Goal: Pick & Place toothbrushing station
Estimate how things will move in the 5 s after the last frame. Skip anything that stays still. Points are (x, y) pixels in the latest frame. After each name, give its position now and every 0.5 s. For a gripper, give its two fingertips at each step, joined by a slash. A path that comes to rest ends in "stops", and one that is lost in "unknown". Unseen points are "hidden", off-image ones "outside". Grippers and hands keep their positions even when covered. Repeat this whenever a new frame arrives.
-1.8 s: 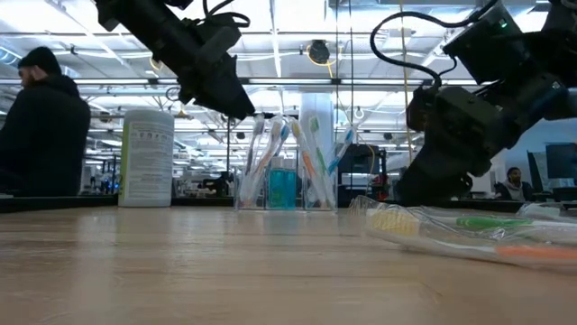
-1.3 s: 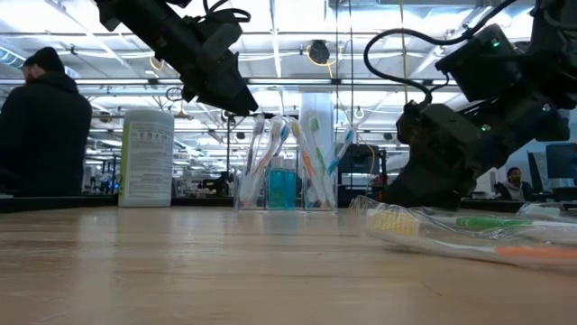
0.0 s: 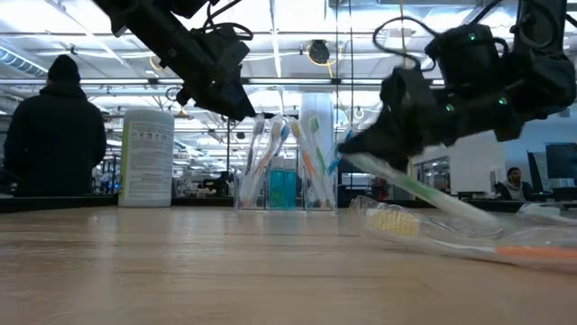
green wrapped toothbrush: (422, 190) (347, 143) (292, 110) (316, 131) (319, 147) (321, 154) stops
robot's left gripper: (245, 118)/(255, 114) (239, 105)/(249, 99) (176, 73)/(186, 68) (172, 85)/(182, 83) (173, 87)/(183, 85) (173, 87)/(183, 85) (173, 87)/(184, 85) (178, 85)/(189, 80) (189, 78)/(199, 71) (189, 78)/(199, 71) (215, 108)/(223, 101)
robot's right gripper: (339, 151)/(339, 151) (298, 58)/(298, 58) (291, 36)/(291, 36) (304, 70)/(304, 70) (312, 70)/(312, 70) (309, 101)/(309, 101) (306, 100)/(308, 101) (301, 95)/(307, 97) (316, 101)/(327, 97) (355, 111)/(363, 109) (411, 158)/(417, 154)

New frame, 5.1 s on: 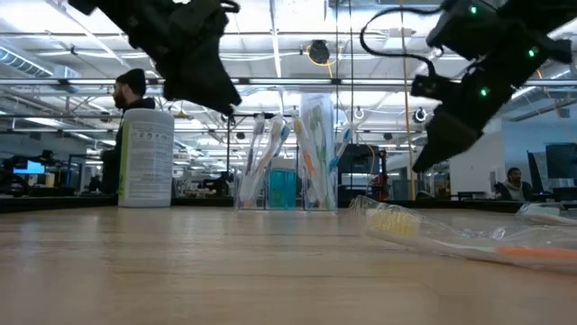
orange wrapped toothbrush: (478, 241) (478, 241) (478, 241) (478, 241) (478, 241) (478, 241) (478, 241) (479, 239) (467, 212) (397, 155) (273, 104)
robot's left gripper: (231, 110)/(237, 101) (309, 107)/(310, 90) (361, 131)/(358, 112) (416, 128)/(407, 104) (388, 180)/(382, 174) (387, 198)/(380, 196) (385, 241)/(376, 250) (379, 248)/(372, 253) (373, 236)/(370, 238) (285, 104)/(282, 106) (234, 71)/(229, 76)
robot's right gripper: (416, 169)/(421, 163) (399, 172)/(407, 168) (397, 167)/(405, 165) (396, 167)/(405, 166) (395, 170)/(400, 171) (395, 170)/(400, 171) (396, 172)/(401, 172) (397, 173)/(402, 174) (398, 174)/(403, 175) (398, 175)/(403, 176) (405, 183)/(412, 186)

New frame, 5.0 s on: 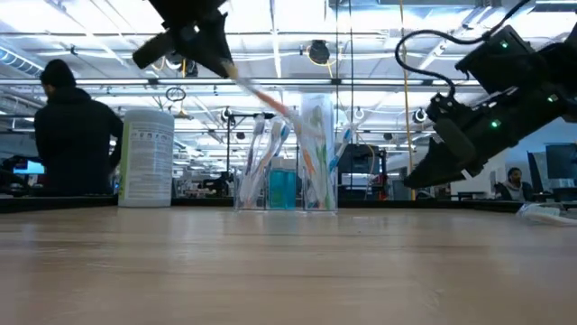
orange wrapped toothbrush: (273, 104) (263, 121) (253, 138) (254, 154) (256, 160) stops
robot's left gripper: (234, 71)/(229, 76) (219, 82)/(214, 85) (231, 86)/(225, 88) (250, 105)/(245, 107) (264, 118)/(252, 125) (265, 89)/(253, 102) (253, 45)/(251, 53) (217, 43)/(215, 41) (217, 61)/(215, 59) (216, 107)/(215, 106) (220, 105)/(218, 103)
robot's right gripper: (405, 183)/(412, 186) (437, 212)/(446, 216) (408, 174)/(411, 177) (380, 138)/(381, 141) (379, 137)/(381, 141) (377, 134)/(379, 138) (374, 131)/(374, 133) (432, 154)/(426, 154) (534, 184)/(532, 183) (559, 207)/(563, 200) (554, 227)/(557, 224)

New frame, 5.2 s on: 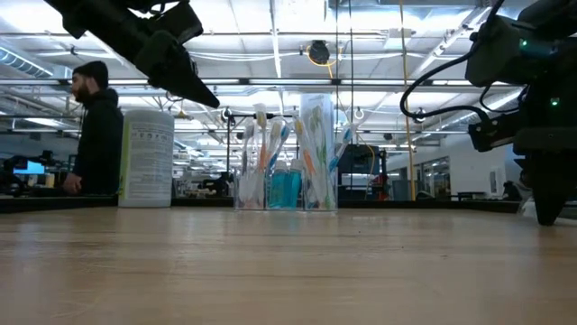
green wrapped toothbrush: (552, 214) (550, 210) (544, 194) (474, 153) (362, 79) (352, 101) (342, 123) (333, 143) (331, 152) stops
robot's right gripper: (559, 231)/(560, 227) (550, 227)/(551, 225) (503, 194)/(503, 195) (399, 102)/(399, 104) (354, 27)/(354, 28) (343, 40)/(344, 41) (337, 76)/(338, 76) (332, 100)/(333, 101) (329, 114)/(330, 114) (328, 118)/(334, 120) (335, 98)/(340, 104)

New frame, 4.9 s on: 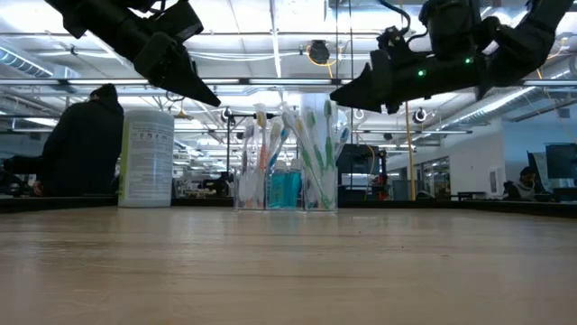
small blue mouthwash bottle: hidden hidden hidden hidden hidden hidden (548, 181) (434, 136) (282, 85) (279, 134) (291, 143)
robot's left gripper: (221, 103)/(219, 102) (226, 97)/(225, 95) (232, 85)/(232, 83) stops
robot's right gripper: (331, 96)/(337, 101) (358, 86)/(357, 99) outside/(359, 24) outside outside outside outside (366, 82)/(365, 94) (269, 69)/(271, 74) (274, 112)/(278, 114) (285, 123)/(290, 123)

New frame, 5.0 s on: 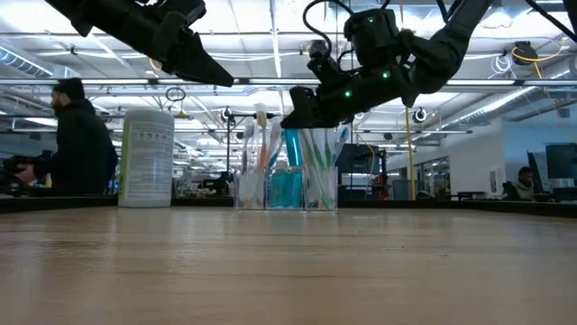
small blue mouthwash bottle: (291, 143) (291, 145) (293, 155) (294, 164) (296, 183) stops
robot's left gripper: (234, 83)/(234, 80) (234, 83)/(234, 80) (234, 83)/(234, 80) (234, 83)/(234, 80) (234, 83)/(234, 80) (230, 76)/(230, 72) (184, 27)/(182, 19) (144, 24)/(138, 16) (136, 42)/(128, 36) (144, 60)/(138, 55) (147, 74)/(141, 69)
robot's right gripper: (285, 123)/(290, 123) (286, 126)/(292, 127) (283, 126)/(288, 128) (285, 136)/(294, 137) (281, 128)/(291, 130) (310, 92)/(315, 95) (384, 32)/(380, 37) (443, 39)/(443, 39) (487, 29)/(487, 29) (476, 59)/(476, 59) (476, 63)/(476, 63)

